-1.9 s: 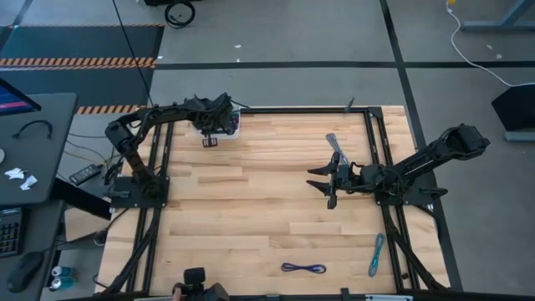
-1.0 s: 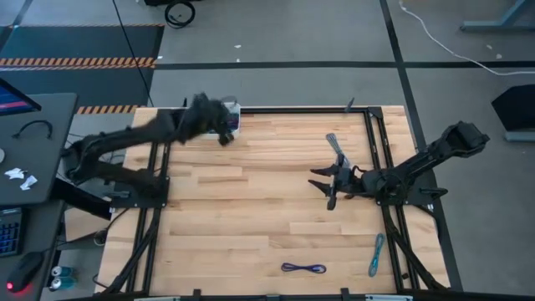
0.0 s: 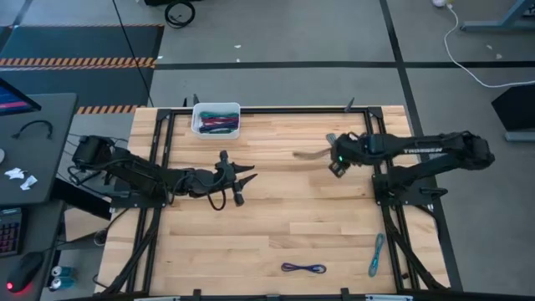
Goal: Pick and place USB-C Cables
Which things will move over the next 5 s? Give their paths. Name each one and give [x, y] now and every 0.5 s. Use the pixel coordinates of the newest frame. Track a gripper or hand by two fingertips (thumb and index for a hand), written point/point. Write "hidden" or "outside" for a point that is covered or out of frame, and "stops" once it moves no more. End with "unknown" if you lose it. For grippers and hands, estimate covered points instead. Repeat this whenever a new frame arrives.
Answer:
gray coiled USB-C cable: [338, 150] [338, 150] [335, 150] [317, 156] [293, 163] [270, 169] [266, 168] [262, 167] hidden hidden [216, 122]
robot's left gripper: [255, 168]/[258, 174] [255, 170]/[258, 176] [255, 171]/[258, 177] [257, 167]/[260, 173] [268, 161]/[270, 174] [267, 153]/[268, 173] [271, 166]/[272, 171] [257, 155]/[258, 156] [234, 108]/[235, 110] [222, 114]/[223, 116] [223, 119]/[223, 121]
robot's right gripper: [339, 158]/[346, 152] [332, 152]/[343, 146] [335, 156]/[339, 154] [307, 160]/[307, 159] [290, 168]/[290, 167] [271, 173]/[271, 171] [271, 177]/[271, 171] [301, 169]/[302, 159] [305, 170]/[306, 162] stops

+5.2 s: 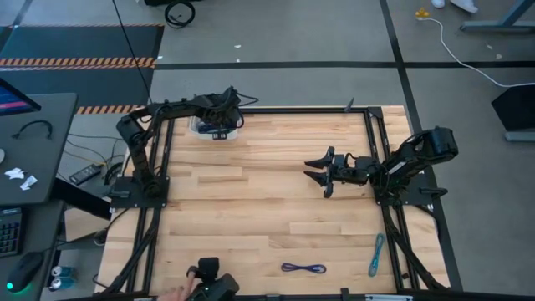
purple coiled USB-C cable: [303, 268] [303, 268] [303, 268] [303, 268] [303, 268] [303, 268] [298, 254] [278, 214] [246, 154] [223, 126] [217, 124]
human hand: [193, 291]/[192, 272] [184, 299]/[181, 293] outside outside outside outside outside outside outside outside outside
robot's left gripper: [222, 116]/[222, 122] [218, 91]/[224, 103] [261, 155]/[263, 165] [286, 219]/[285, 229] [292, 259]/[287, 276] [296, 259]/[296, 275] [295, 265]/[295, 267] [274, 214]/[274, 215] [244, 156]/[244, 157] [202, 126]/[203, 127] [210, 128]/[210, 129]
robot's right gripper: [303, 172]/[304, 164] [303, 172]/[304, 164] [309, 179]/[309, 171] [312, 173]/[312, 165] [309, 180]/[309, 173] [312, 194]/[310, 187] [313, 199]/[311, 191] [312, 199]/[311, 191] [310, 185]/[311, 177] [306, 165]/[309, 157] [306, 152]/[310, 144]

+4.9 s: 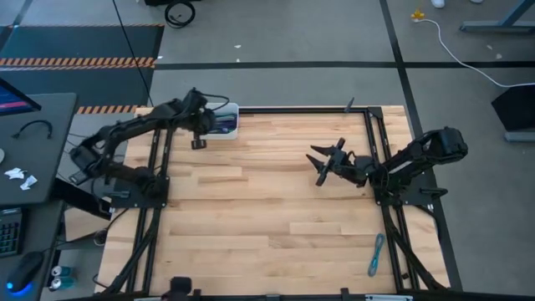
teal coiled USB-C cable: [376, 255] [376, 255] [376, 255] [376, 255] [376, 255] [376, 255] [368, 257] [348, 252] hidden hidden hidden
robot's left gripper: [209, 128]/[209, 129] [211, 124]/[212, 132] [215, 101]/[223, 113] [241, 136]/[244, 148] [242, 144]/[245, 158] stops
robot's right gripper: [305, 155]/[310, 147] [307, 148]/[312, 141] [300, 183]/[302, 174] [342, 244]/[348, 238] [374, 264]/[385, 259] [373, 254]/[383, 250] [374, 257]/[382, 252] [339, 252]/[346, 246] [337, 248]/[345, 243] [333, 250]/[342, 244] [331, 235]/[332, 234]

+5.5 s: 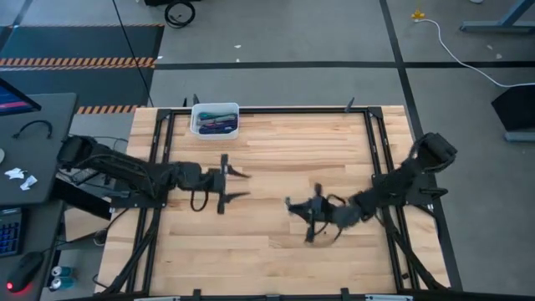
teal coiled USB-C cable: [289, 207] [270, 199] [267, 196] [261, 185] [246, 159] [210, 120] [212, 125] [214, 126] stops
robot's left gripper: [251, 176]/[250, 191] [260, 186]/[258, 205] [270, 186]/[268, 202] [271, 201]/[271, 202] [247, 146]/[247, 147] [223, 107]/[224, 108] [224, 115]/[224, 116] [227, 121]/[227, 122] [224, 121]/[225, 124] [213, 107]/[218, 118] [214, 116]/[218, 125]
robot's right gripper: [289, 209]/[290, 208] [265, 202]/[265, 201] [264, 197]/[264, 196] [264, 200]/[264, 195] [285, 189]/[287, 182] [297, 201]/[299, 195] [300, 198]/[303, 191] [299, 195]/[302, 188] [299, 195]/[302, 188] [306, 191]/[309, 185] [329, 180]/[330, 176]

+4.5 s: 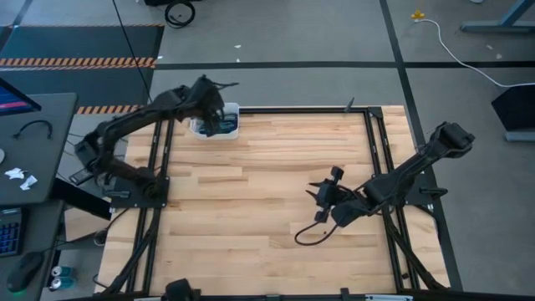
robot's left gripper: [213, 107]/[218, 118] [214, 116]/[218, 125] [223, 141]/[225, 150] [218, 154]/[218, 154] [213, 154]/[213, 154] [207, 155]/[207, 155] [209, 170]/[209, 170] stops
robot's right gripper: [306, 191]/[309, 185] [329, 180]/[330, 176] [341, 171]/[341, 170] [345, 173]/[344, 173] [339, 165]/[339, 165] [337, 164]/[337, 164] [337, 165]/[337, 165] [335, 159]/[335, 159] [333, 163]/[333, 163] stops

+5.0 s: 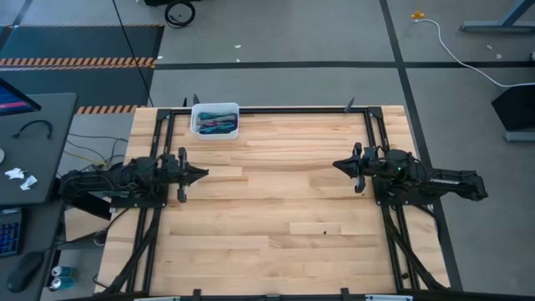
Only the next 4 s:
robot's left gripper: [208, 172]/[208, 173] [207, 181]/[207, 183] stops

